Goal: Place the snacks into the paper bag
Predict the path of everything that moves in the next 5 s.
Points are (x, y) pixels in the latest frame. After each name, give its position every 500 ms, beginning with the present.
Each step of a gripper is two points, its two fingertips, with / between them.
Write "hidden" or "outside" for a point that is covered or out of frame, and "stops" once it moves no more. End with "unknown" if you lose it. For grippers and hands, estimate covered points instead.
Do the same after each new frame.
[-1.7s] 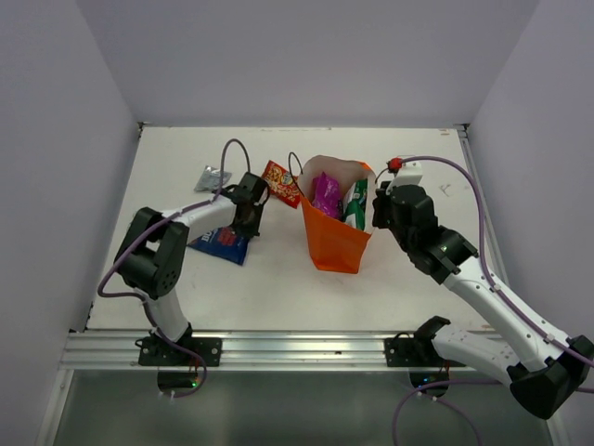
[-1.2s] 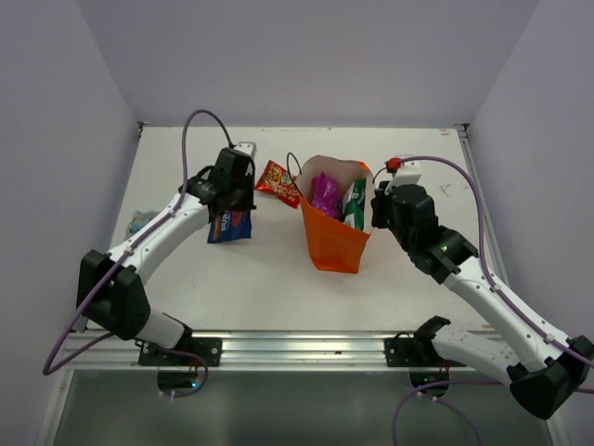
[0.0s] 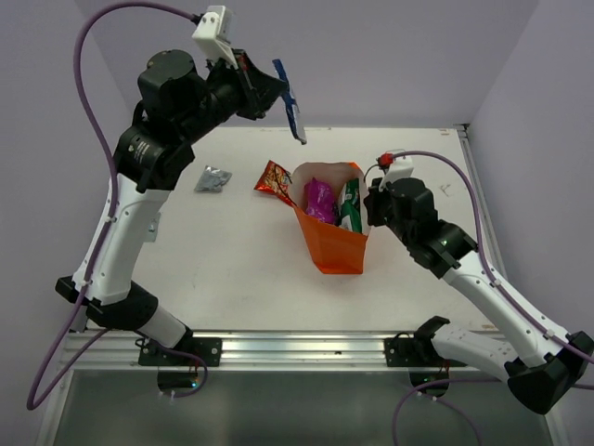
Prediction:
blue snack packet: (291, 102) (324, 163) (339, 189) (341, 195) (334, 199) (333, 201) (332, 203) (333, 203) (334, 207) (335, 212) (337, 216)
purple snack packet: (320, 202) (319, 203) (317, 202) (318, 203) (318, 206) (316, 206) (314, 206) (316, 206) (316, 210) hidden (314, 213)
robot's left gripper: (285, 83)/(285, 83) (334, 134)/(334, 134) (339, 173)/(339, 173) (338, 175)/(338, 175) (335, 183)/(335, 183) (330, 188)/(330, 188) (326, 201)/(326, 201) (310, 168)/(334, 174) (338, 185)/(354, 191) (317, 206)/(330, 210) (331, 212)/(347, 217)

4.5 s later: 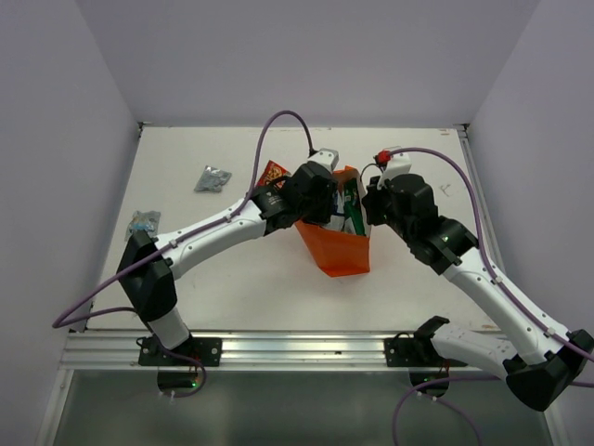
blue snack packet: (335, 213) (337, 215) (334, 210) (335, 206) (337, 204) (337, 204) (333, 207) (334, 211) (335, 215) (333, 206) (329, 202)
purple snack packet: hidden (314, 213) (315, 212) (316, 209) (315, 202) (314, 200) (312, 210) (313, 213) (314, 213) (315, 214) (316, 207)
robot's left gripper: (318, 207)/(331, 210) (330, 212)/(348, 217) (304, 156)/(341, 163) (262, 184)/(293, 188) (291, 205)/(291, 205) (298, 194)/(298, 194) (295, 195)/(295, 195) (299, 197)/(299, 197) (298, 197)/(298, 197) (298, 197)/(298, 197) (304, 180)/(304, 180)
robot's right gripper: (364, 199)/(364, 199) (365, 199)/(365, 199) (365, 199)/(365, 199) (364, 199)/(364, 199) (363, 199)/(363, 199) (355, 204)/(355, 204) (355, 175)/(384, 171) (305, 189)/(337, 180) (328, 219)/(350, 214) (338, 200)/(339, 200) (331, 195)/(331, 195)

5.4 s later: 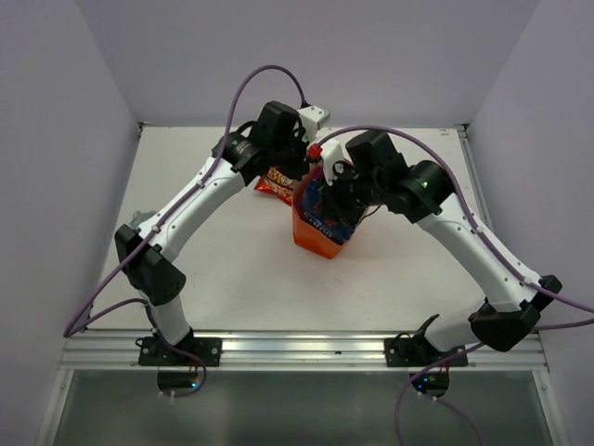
orange paper bag: (329, 207) (330, 207) (330, 206) (331, 207) (332, 209) (333, 209) (334, 208) (333, 207) (334, 208) (326, 206) (300, 203)
purple snack packet: (318, 193) hidden hidden hidden (316, 195) (316, 196) (316, 198) (316, 197) (316, 199) (310, 194) (303, 190)
green snack packet: hidden (349, 213) (351, 210) (351, 212) (352, 214) (351, 216) (350, 217) (350, 216) hidden hidden (335, 196)
robot's left gripper: (308, 170)/(308, 170) (312, 171)/(312, 171) (311, 170)/(311, 170) (309, 172)/(309, 172) (308, 171)/(308, 172) (308, 171)/(309, 172) (306, 171)/(307, 171) (307, 170)/(308, 171) (307, 171)/(308, 172) (303, 167)/(310, 170) (271, 126)/(305, 137)
robot's right gripper: (322, 214)/(322, 214) (316, 225)/(316, 225) (320, 219)/(320, 218) (317, 231)/(317, 231) (321, 229)/(329, 223) (326, 217)/(329, 214) (322, 235)/(325, 233) (328, 207)/(332, 204) (330, 222)/(334, 220) (326, 200)/(337, 195) (338, 189)/(370, 176)

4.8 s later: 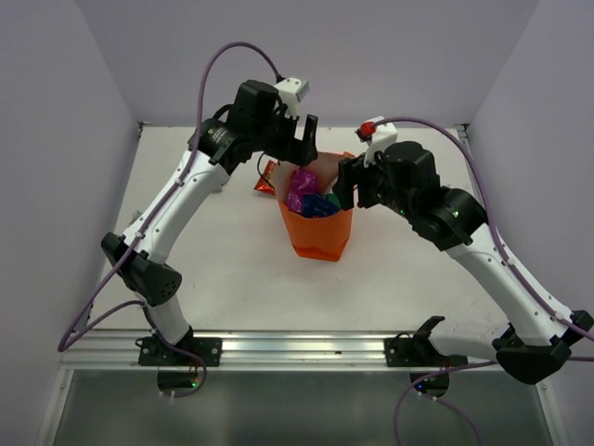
orange paper bag: (315, 204) (271, 201) (257, 208) (253, 209) (257, 210) (281, 213) (304, 216) (315, 217) (315, 217) (320, 215) (322, 211)
robot's left gripper: (287, 144)/(316, 155) (231, 105)/(270, 111) (193, 156)/(227, 151) (177, 190)/(203, 176) (203, 189)/(219, 181) (259, 198)/(270, 195) (264, 184)/(291, 181) (198, 187)/(224, 174) (194, 218)/(217, 203) (201, 216)/(223, 203) (225, 228)/(247, 216)
robot's right gripper: (334, 187)/(360, 176) (344, 188)/(379, 176) (324, 197)/(355, 184) (314, 206)/(342, 192) (307, 209)/(334, 194) (308, 208)/(335, 194) (314, 208)/(343, 194) (264, 222)/(290, 198) (257, 218)/(274, 198) (286, 197)/(288, 194) (301, 184)/(301, 184)

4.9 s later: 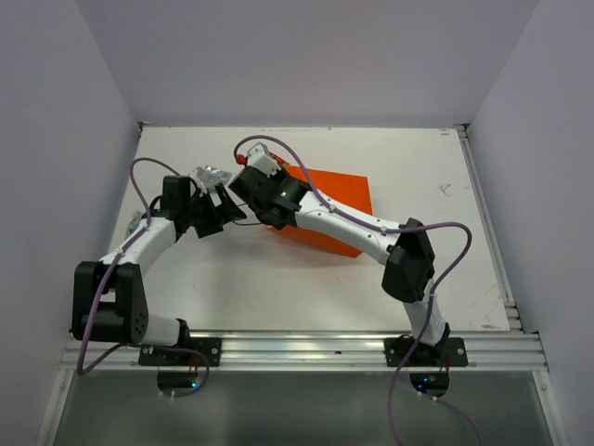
orange paper bag: (321, 211) (325, 214) (326, 214) (326, 214) (326, 212) (338, 226) stops
blue snack packet: hidden hidden hidden (301, 208) (310, 205) (332, 226) (336, 228) stops
purple snack packet: hidden hidden hidden hidden (308, 193) (332, 204) (335, 206) (335, 205) (334, 206) (331, 206) (327, 206)
robot's left gripper: (223, 228)/(244, 216) (228, 221)/(249, 207) (248, 222)/(268, 209) (275, 222)/(279, 220) (292, 175)/(292, 175) (317, 205)/(317, 205) (320, 201)/(320, 201) (322, 198)/(322, 198) (318, 198)/(319, 198) (287, 167)/(320, 173) (237, 138)/(269, 136)
robot's right gripper: (299, 184)/(299, 184) (308, 186)/(309, 186) (309, 187)/(309, 187) (313, 188)/(313, 188) (346, 192)/(346, 192) (370, 211)/(372, 211) (366, 208)/(392, 208) (377, 208)/(403, 209) (384, 215)/(388, 215) (383, 212)/(383, 212) (380, 209)/(380, 209)

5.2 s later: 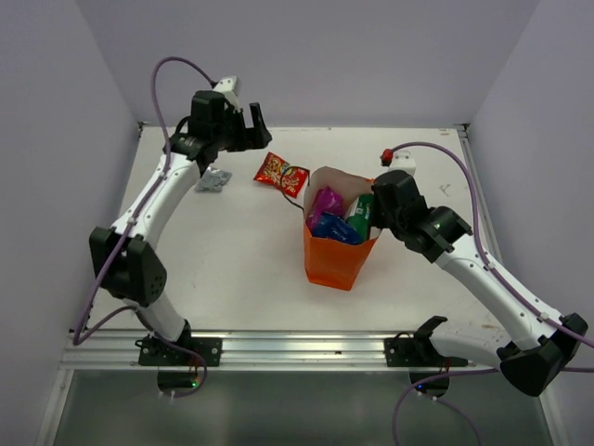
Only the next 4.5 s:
red snack packet: (280, 174) (281, 176) (283, 174) (277, 166) (276, 123) (331, 160) (339, 192) (334, 178) (336, 186) (339, 190)
robot's left gripper: (241, 141)/(271, 139) (253, 165)/(276, 164) (265, 170)/(279, 170) (267, 165)/(268, 165) (245, 108)/(246, 108) (315, 156)/(316, 157) (325, 189)/(326, 190) (330, 170)/(330, 170) (337, 181)/(338, 181) (340, 180)/(340, 181)

